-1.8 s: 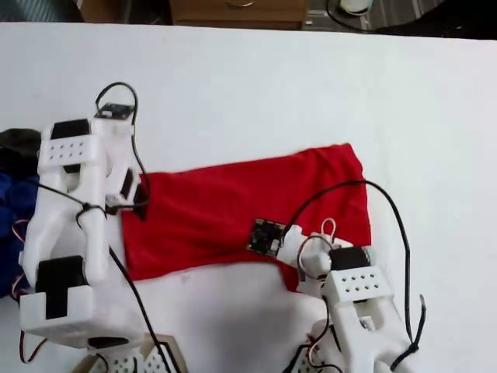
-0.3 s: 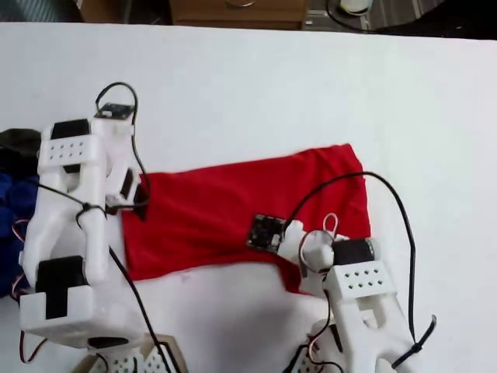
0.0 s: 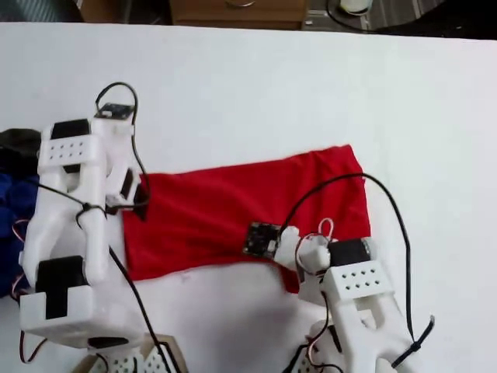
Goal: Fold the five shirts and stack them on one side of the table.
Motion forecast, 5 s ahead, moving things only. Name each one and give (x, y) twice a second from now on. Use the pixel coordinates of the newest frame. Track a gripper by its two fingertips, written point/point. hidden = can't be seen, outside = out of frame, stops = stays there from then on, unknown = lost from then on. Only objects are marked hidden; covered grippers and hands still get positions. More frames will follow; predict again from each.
left gripper: (144, 220)/(138, 214) (144, 220)/(138, 214) (144, 220)/(138, 214) (162, 241)/(156, 236) (176, 261)/(171, 255) (173, 263)/(168, 256) (167, 235)/(161, 230) (155, 200)/(149, 196) (137, 191)/(131, 187) (126, 192)/(120, 188) (126, 192)/(120, 188)
right gripper: (310, 288)/(315, 273) (303, 296)/(307, 278) (312, 281)/(318, 263) (323, 222)/(332, 209) (335, 173)/(346, 164) (340, 167)/(351, 160) (340, 176)/(350, 168) (338, 221)/(346, 209) (323, 284)/(327, 265) (314, 300)/(314, 279) (312, 298)/(313, 283)

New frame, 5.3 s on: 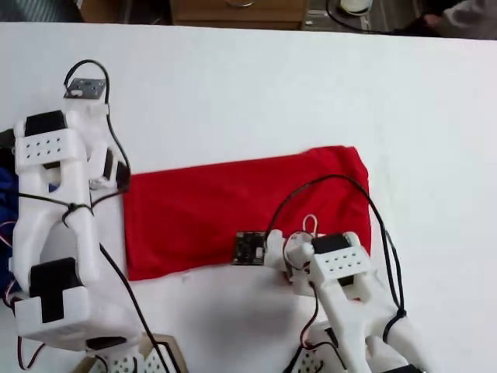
red shirt: (256, 217) (254, 214) (247, 208) (241, 202) (240, 201) (240, 201) (240, 202) (240, 203) stops
left gripper: (126, 192)/(120, 188) (126, 192)/(120, 188) (126, 192)/(120, 188) (126, 192)/(120, 188) (126, 192)/(120, 188) (128, 192)/(123, 188) (132, 194)/(126, 190) (133, 199)/(128, 195) (134, 204)/(129, 199) stops
right gripper: (308, 286)/(309, 279) (310, 266)/(311, 259) (308, 235)/(309, 228) (298, 193)/(299, 186) (298, 182)/(299, 175) (305, 184)/(309, 171) (305, 196)/(317, 181) (300, 201)/(315, 186) (287, 205)/(302, 190) (273, 226)/(287, 211) (280, 198)/(294, 183)

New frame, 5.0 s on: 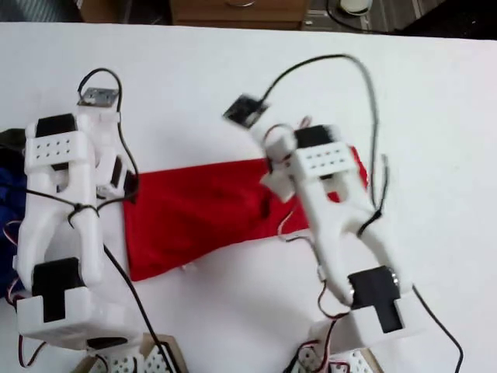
red shirt: (241, 206) (241, 206) (241, 206) (241, 206) (235, 207) (220, 204) (214, 204) (215, 203) (219, 199) (237, 197) (263, 196)
left gripper: (134, 204)/(129, 199) (145, 202)/(127, 200) (149, 209)/(122, 208) (152, 219)/(120, 216) (142, 219)/(123, 217) (120, 209)/(113, 207) (116, 205)/(110, 203) (116, 203)/(110, 201) (128, 178)/(122, 176) (184, 166)/(178, 162) (260, 168)/(253, 163)
right gripper: (280, 198)/(294, 183) (316, 190)/(332, 177) (329, 188)/(344, 175) (330, 183)/(346, 171) (330, 182)/(346, 169) (330, 181)/(346, 168) (330, 180)/(346, 168) (333, 180)/(349, 168) (349, 177)/(366, 168) (398, 182)/(417, 178) (435, 207)/(456, 206)

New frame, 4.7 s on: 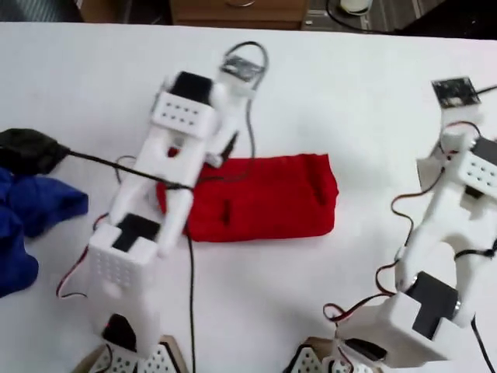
red shirt: (248, 197) (273, 195) (278, 196) stops
left gripper: (218, 164)/(212, 159) (287, 171)/(280, 166) (315, 190)/(308, 185) (330, 197)/(319, 191) (338, 197)/(318, 188) (257, 156)/(237, 150) (200, 148)/(180, 145) (153, 151)/(133, 150) (125, 152)/(105, 154) stops
right gripper: (426, 186)/(447, 184) (441, 221)/(462, 221) (450, 237)/(469, 237) (453, 243)/(472, 243) (452, 242)/(471, 242) (409, 207)/(428, 206) (364, 188)/(382, 183) (321, 174)/(336, 166) (293, 168)/(305, 158) (285, 174)/(296, 164) (280, 180)/(291, 171)

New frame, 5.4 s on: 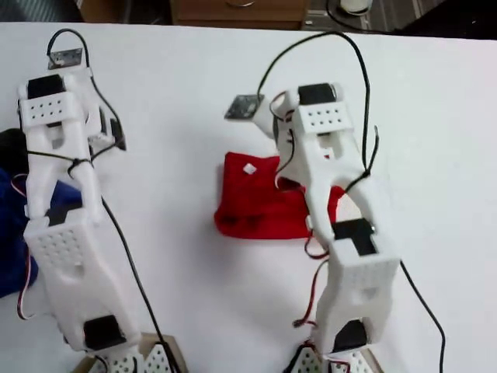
right gripper: (286, 186)/(297, 179) (296, 214)/(307, 204) (308, 188)/(322, 176) (309, 169)/(325, 156) (278, 174)/(292, 163) (285, 161)/(296, 153) (294, 162)/(303, 155) (303, 184)/(314, 175) (280, 170)/(294, 160) (285, 161)/(295, 153) (302, 157)/(312, 149)

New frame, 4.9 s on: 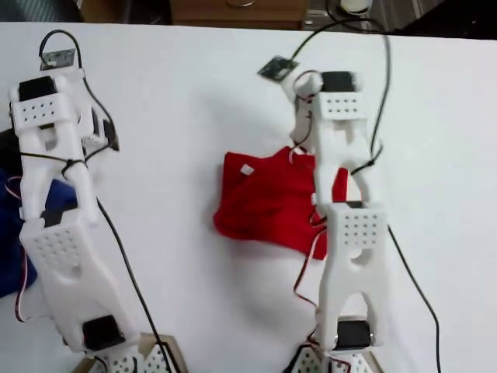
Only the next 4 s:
left gripper: (118, 151)/(99, 153) (119, 150)/(99, 152) (119, 150)/(99, 152) (119, 150)/(99, 152) (119, 150)/(99, 152) (119, 150)/(99, 152) (141, 154)/(121, 154) (220, 176)/(205, 171) (247, 179)/(238, 174)
right gripper: (304, 155)/(315, 147) (290, 166)/(304, 155) (279, 173)/(287, 167) (296, 168)/(303, 163) (309, 186)/(315, 180) (322, 228)/(329, 221) (354, 205)/(371, 191) (342, 208)/(360, 196) (333, 223)/(348, 213)

